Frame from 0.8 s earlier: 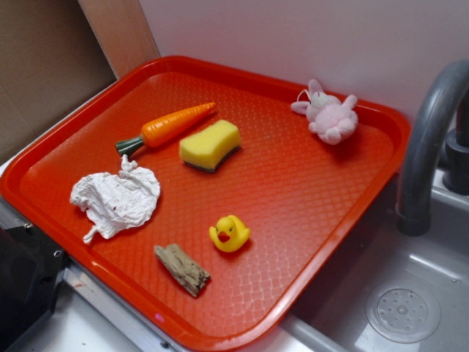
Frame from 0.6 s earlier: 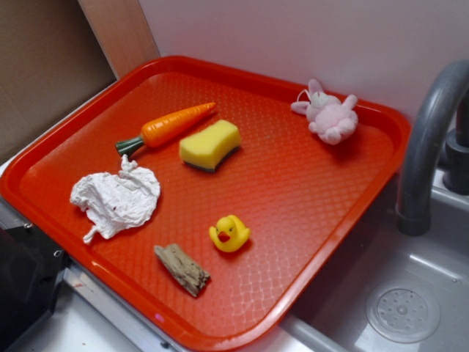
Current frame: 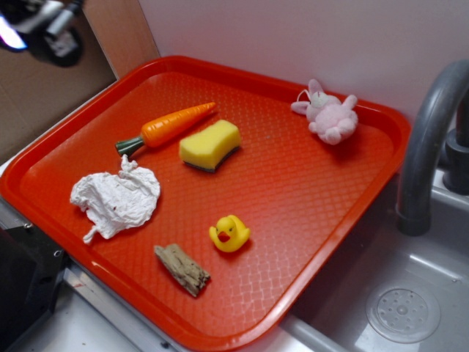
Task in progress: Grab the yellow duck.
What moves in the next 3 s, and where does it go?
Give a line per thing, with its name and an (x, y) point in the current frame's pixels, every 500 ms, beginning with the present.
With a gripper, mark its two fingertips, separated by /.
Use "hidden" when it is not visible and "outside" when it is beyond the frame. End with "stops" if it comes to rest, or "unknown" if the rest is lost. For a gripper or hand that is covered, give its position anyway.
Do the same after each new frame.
robot's right gripper: (50, 48)/(91, 59) (159, 114)/(218, 123) (198, 171)/(265, 174) (208, 195)/(268, 196) (208, 220)/(266, 230) (233, 226)/(270, 233) (211, 159)/(236, 165)

